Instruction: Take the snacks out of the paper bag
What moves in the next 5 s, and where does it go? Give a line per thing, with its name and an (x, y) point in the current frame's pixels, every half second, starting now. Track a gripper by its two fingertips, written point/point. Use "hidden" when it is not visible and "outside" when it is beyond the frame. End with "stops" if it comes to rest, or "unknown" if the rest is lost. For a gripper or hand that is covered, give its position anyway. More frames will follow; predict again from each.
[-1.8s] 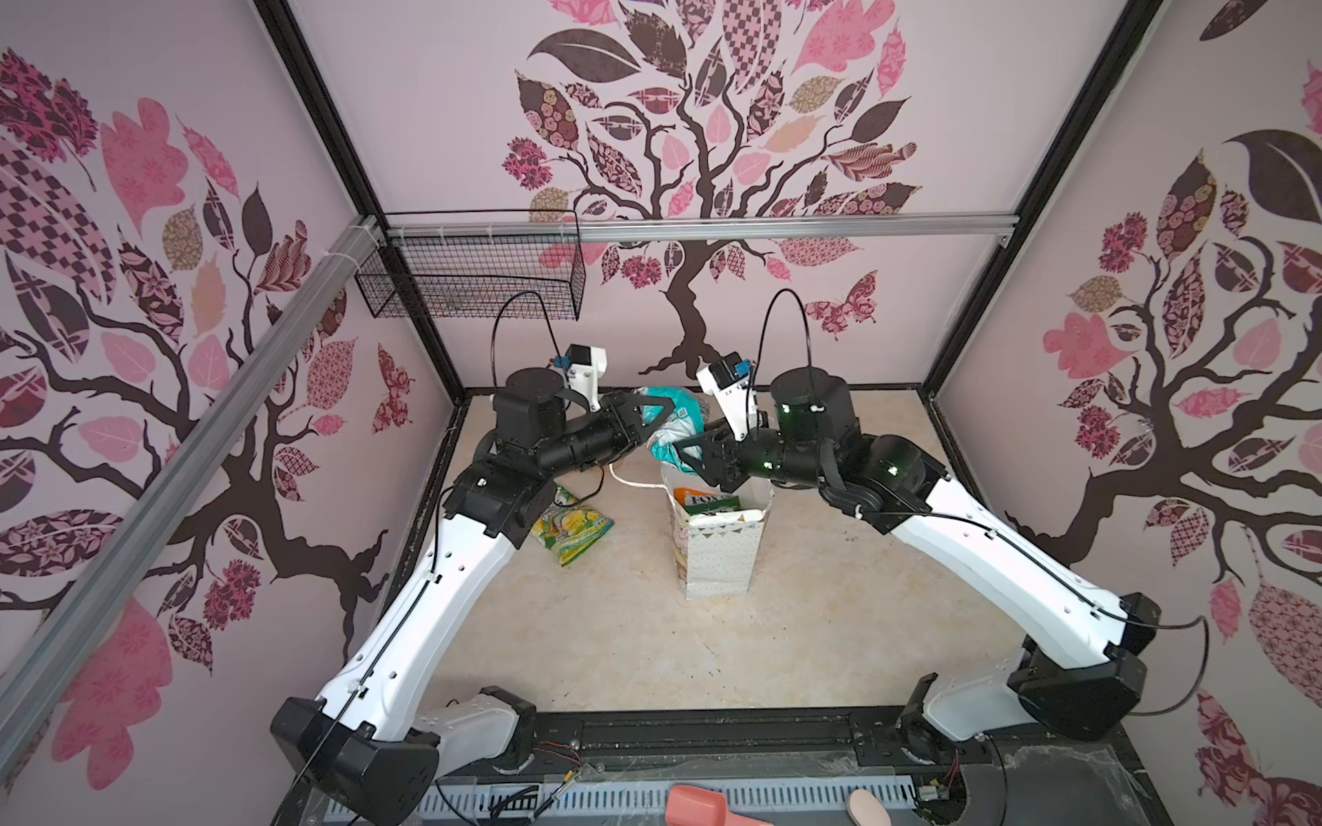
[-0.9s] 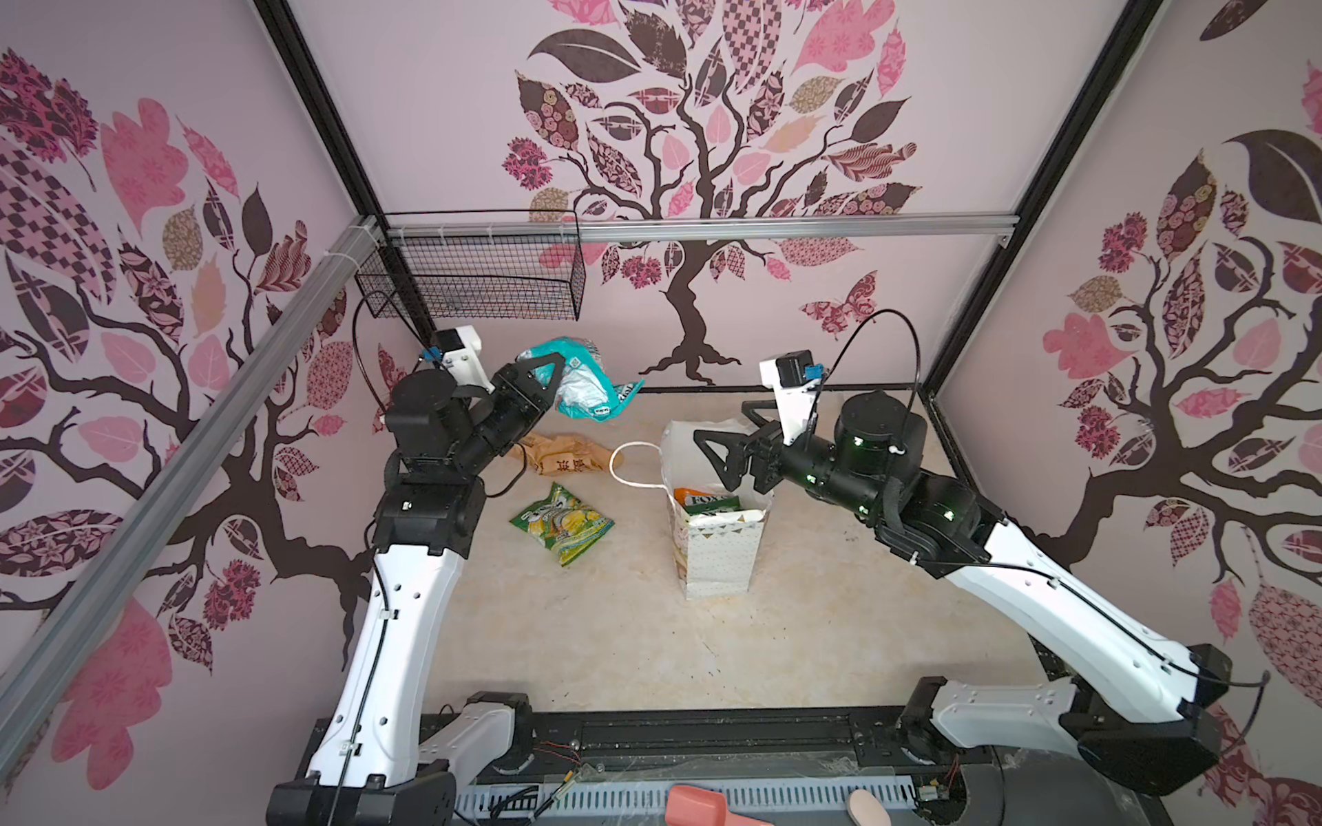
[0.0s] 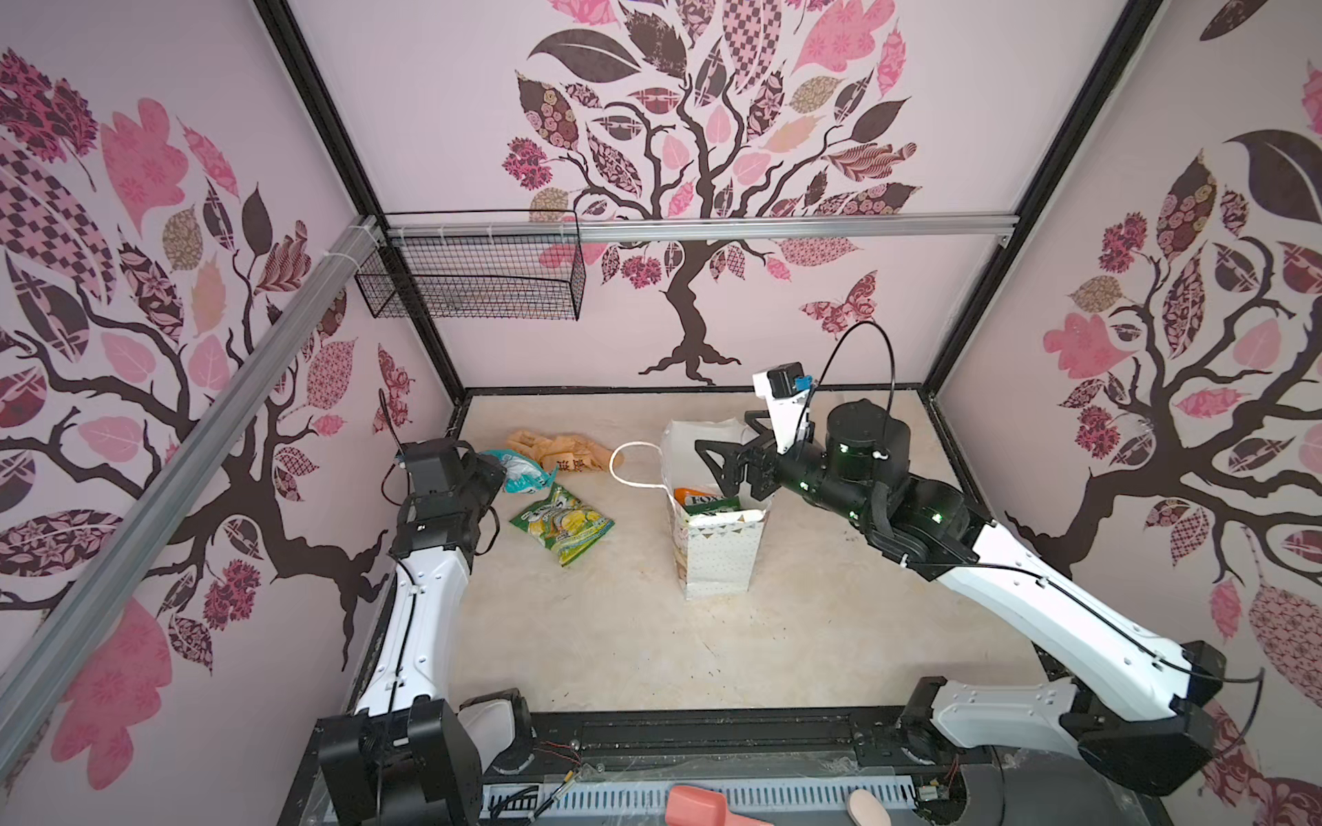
teal snack packet: (516, 471) (504, 485) (518, 489) (516, 498) stops
robot's left gripper: (489, 468)/(494, 459) (477, 482)/(481, 475) (489, 490)/(492, 481) (477, 507)/(489, 477) (484, 465)/(505, 435) (538, 421)/(584, 413) (570, 423)/(620, 445) (587, 442)/(635, 472) stops
robot's right gripper: (695, 445)/(743, 417) (696, 445)/(745, 416) (704, 442)/(753, 413) (704, 444)/(754, 416) (678, 442)/(730, 415) (666, 464)/(710, 440) (683, 469)/(719, 454) (684, 492)/(717, 477) (686, 516)/(721, 499) (687, 533)/(719, 517) (694, 525)/(706, 520)

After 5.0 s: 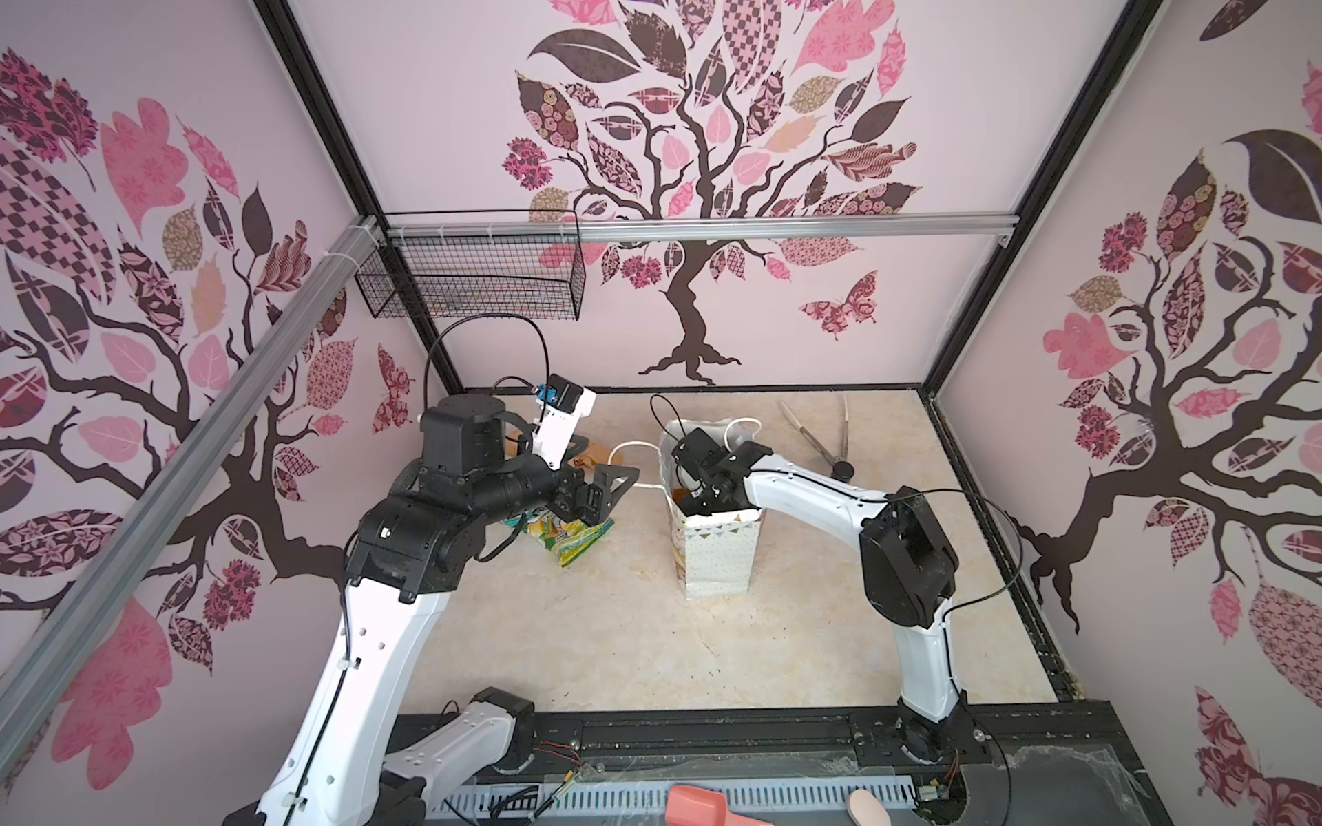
green and yellow snack packet: hidden hidden (711, 508) (711, 507) (711, 508) hidden hidden hidden (708, 506) (708, 494) (708, 479)
robot's right gripper: (694, 525)/(706, 520) (703, 514)/(705, 513) (705, 474)/(707, 473) (707, 461)/(709, 460) (692, 498)/(725, 486) (695, 523)/(736, 504) (695, 523)/(721, 512) (704, 512)/(712, 509) (706, 502)/(715, 499) (705, 482)/(714, 479) (708, 465)/(716, 463)

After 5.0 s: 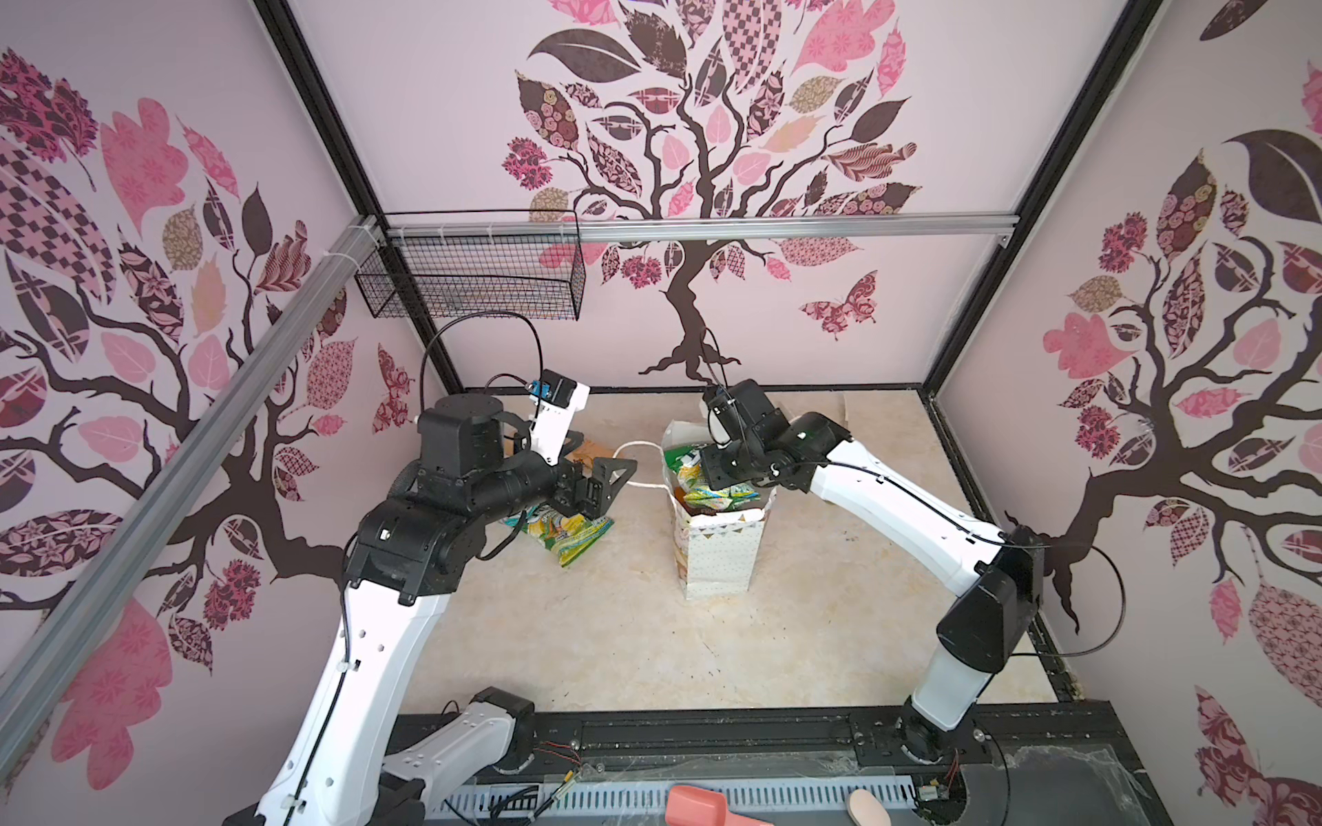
green and yellow snack packet: (708, 479) (713, 446) (704, 432) (697, 434) (692, 436) (684, 430) (638, 401) (564, 409) (560, 431) (573, 455) (615, 477)
robot's left gripper: (584, 438)/(635, 466) (586, 434)/(636, 439) (629, 423)/(661, 407) (668, 429)/(688, 413) (669, 423)/(675, 418) (670, 414)/(676, 412) (616, 383)/(622, 380) (536, 392)/(546, 389) (522, 418)/(533, 414) (556, 453)/(562, 448) (599, 465)/(603, 460)
robot's right gripper: (708, 465)/(716, 463) (712, 434)/(721, 432) (698, 416)/(707, 414) (684, 424)/(692, 422) (674, 431)/(691, 424) (683, 433)/(725, 413) (711, 423)/(756, 403) stops

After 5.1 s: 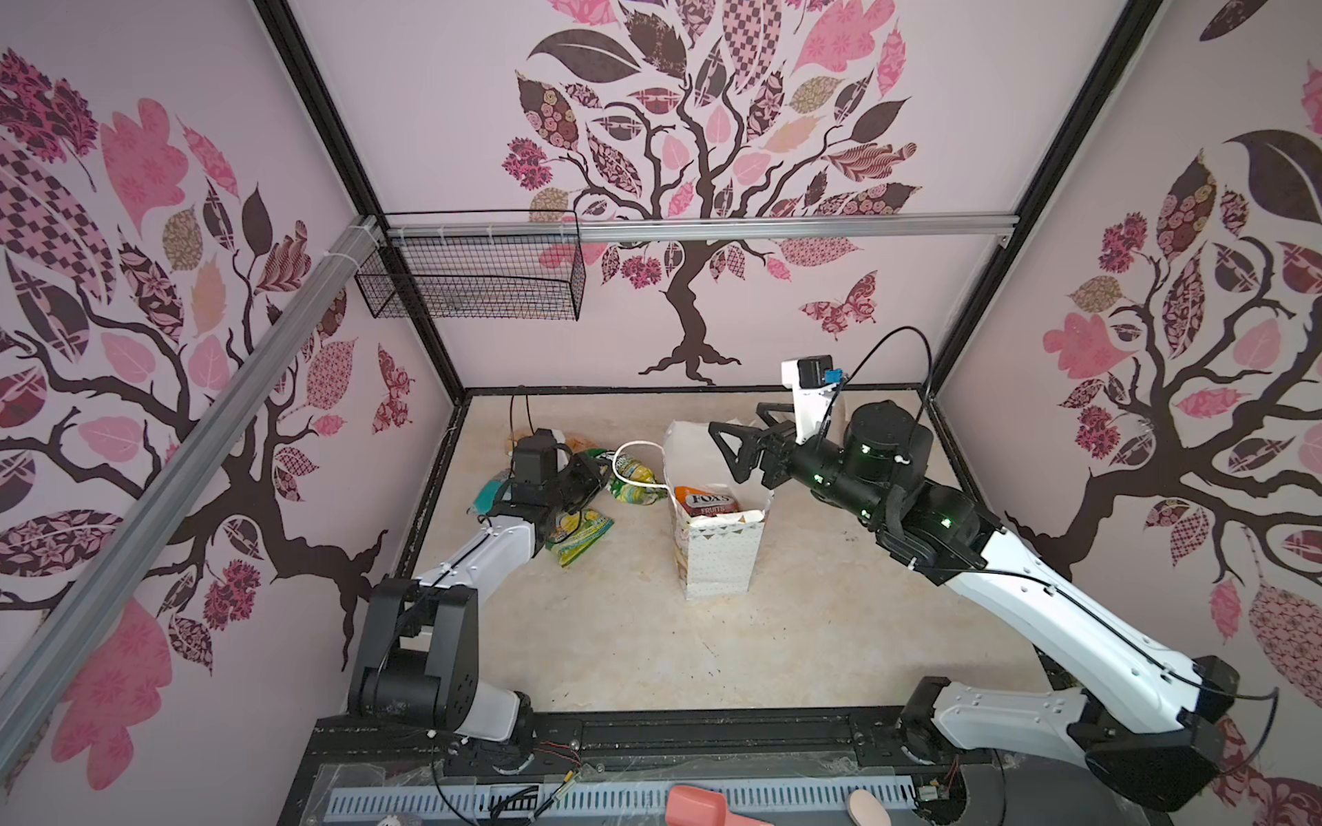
green and yellow snack packet: (624, 481) (626, 500) (624, 506) stops
robot's left gripper: (607, 469)/(611, 463) (608, 487)/(613, 480) (582, 498)/(600, 482) (554, 447)/(579, 430) (549, 414)/(594, 409) (560, 436)/(613, 451) (615, 462)/(666, 503) stops
robot's right gripper: (710, 426)/(757, 408) (710, 430)/(756, 412) (705, 434)/(753, 417) (693, 438)/(740, 420) (667, 450)/(714, 433) (670, 478)/(718, 460) (679, 493)/(725, 473) (686, 516)/(729, 495) (688, 541)/(730, 519) (695, 539)/(726, 525) (709, 529)/(717, 526)

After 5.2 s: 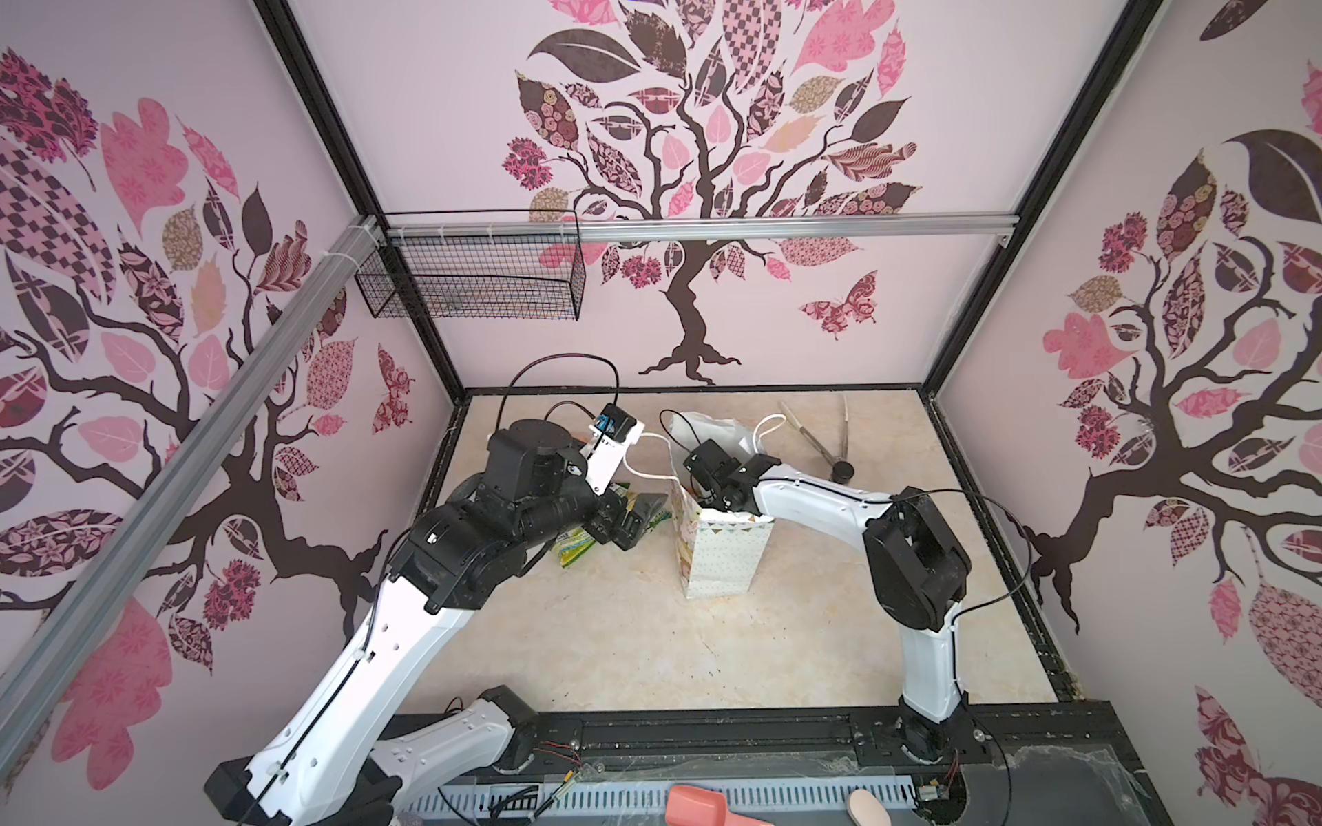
orange and pink snack packet: (708, 504) (706, 491) (704, 474) (704, 451) (702, 432) (696, 424) (690, 417) (684, 419) (677, 420) (660, 402) (643, 383)
robot's left gripper: (613, 457)/(665, 498) (612, 456)/(664, 497) (612, 452)/(664, 494) (611, 452)/(664, 492) (612, 451)/(666, 487) (619, 435)/(675, 441) (627, 400)/(660, 379) (664, 405)/(687, 388) (676, 405)/(679, 403) (674, 394)/(676, 393) (644, 364)/(647, 363)
robot's right gripper: (710, 528)/(717, 525) (708, 506)/(716, 503) (710, 477)/(718, 474) (710, 460)/(718, 457) (710, 445)/(718, 443) (717, 420)/(726, 418) (700, 434)/(709, 429) (694, 435)/(702, 430) (685, 441)/(697, 432) (675, 441)/(724, 409) (687, 446)/(739, 409)

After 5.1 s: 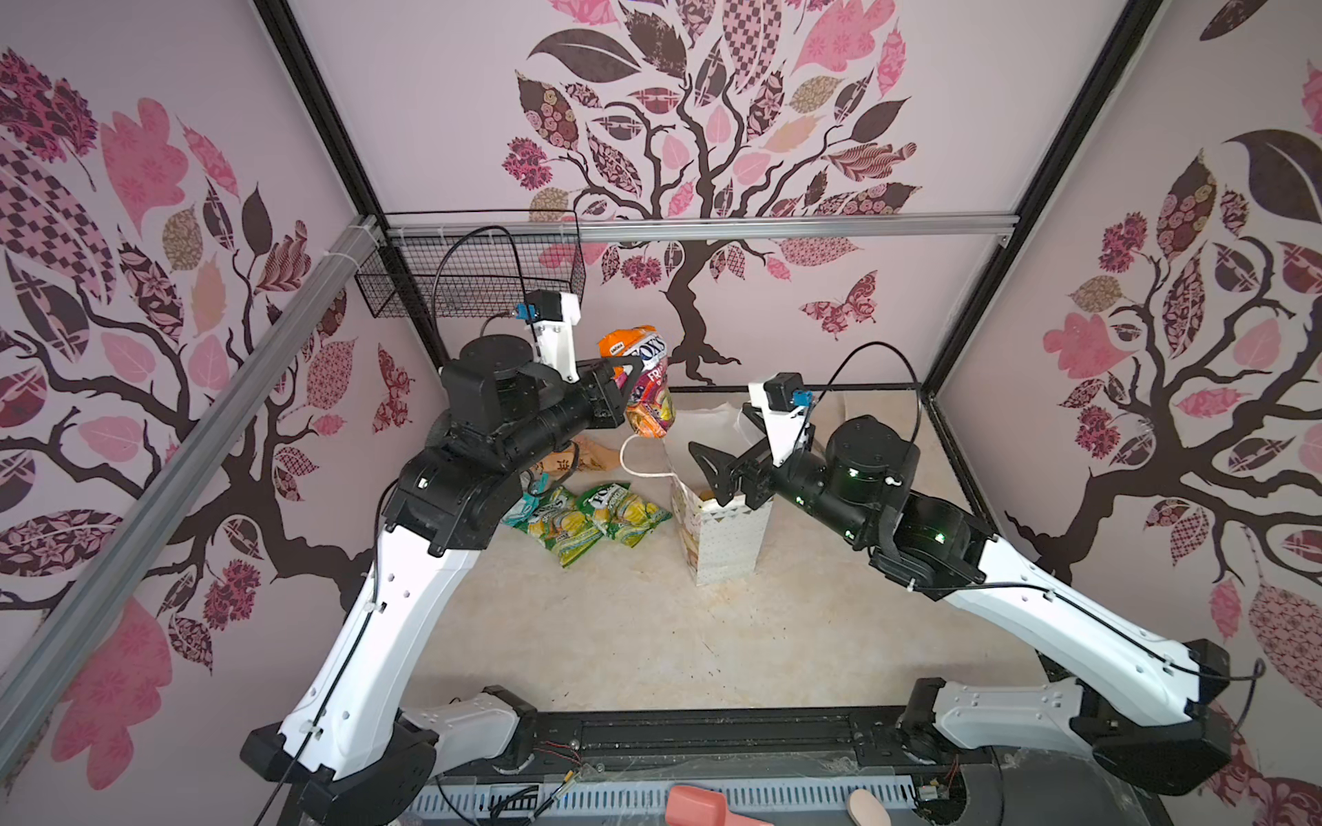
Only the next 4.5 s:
orange and pink snack packet: (640, 380) (556, 408) (490, 471) (515, 524) (528, 550) (529, 561) stops
robot's left gripper: (634, 362)/(637, 362) (546, 385)/(550, 384) (479, 457)/(482, 454) (508, 529)/(510, 526) (507, 538)/(508, 535) (503, 568)/(513, 534) (495, 562)/(516, 514) (503, 512)/(537, 473) (562, 450)/(606, 442) (610, 451)/(661, 471)
robot's right gripper: (689, 447)/(741, 409) (687, 448)/(740, 410) (685, 456)/(736, 418) (688, 459)/(741, 421) (689, 460)/(742, 423) (690, 460)/(743, 423) (684, 451)/(738, 417) (684, 432)/(735, 412) (665, 444)/(713, 428) (680, 457)/(715, 446)

